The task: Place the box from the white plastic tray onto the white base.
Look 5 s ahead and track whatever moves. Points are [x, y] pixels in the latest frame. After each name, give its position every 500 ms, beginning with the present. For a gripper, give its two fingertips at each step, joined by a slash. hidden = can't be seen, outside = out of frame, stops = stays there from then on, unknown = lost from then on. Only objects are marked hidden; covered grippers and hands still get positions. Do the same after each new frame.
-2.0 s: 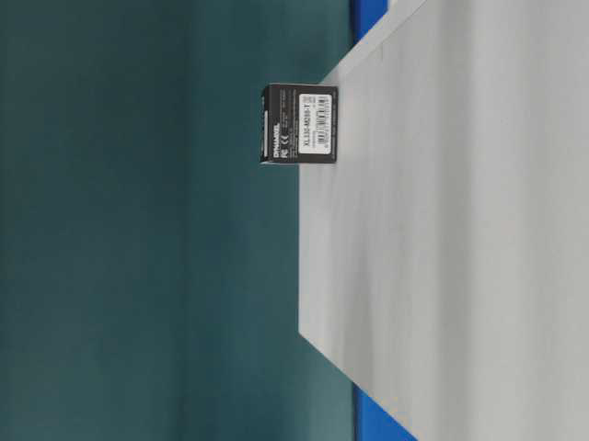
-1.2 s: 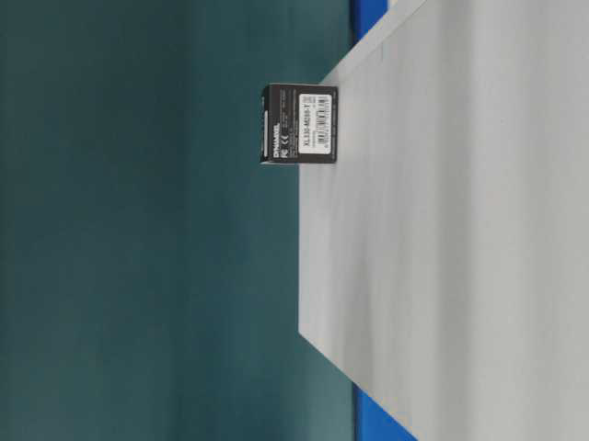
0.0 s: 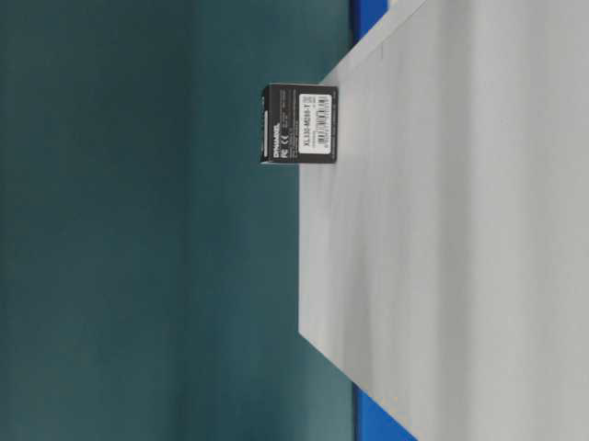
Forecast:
black Dynamixel box: hidden hidden hidden hidden hidden [98, 9] [114, 57] [177, 74] [240, 90] [295, 98] [313, 104]
black robot gripper: outside outside outside outside outside [101, 0]/[90, 29] [119, 42]/[108, 81] [184, 60]/[171, 95] [251, 78]/[235, 108] [308, 87]/[288, 113] [328, 91]/[304, 118]

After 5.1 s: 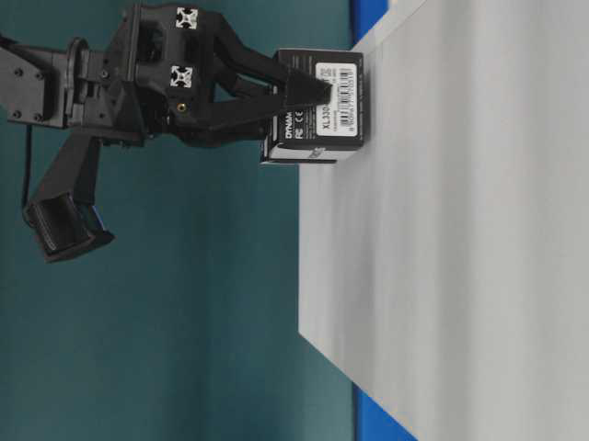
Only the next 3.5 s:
black Dynamixel box: [316, 106] [329, 97] [331, 101] [331, 99] stops
black robot gripper: [331, 93]/[306, 119] [343, 85]/[317, 112] [345, 89]/[318, 115] [347, 87]/[319, 114] [348, 84]/[320, 111] [352, 86]/[320, 113] [344, 86]/[307, 113] [260, 70]/[244, 96]

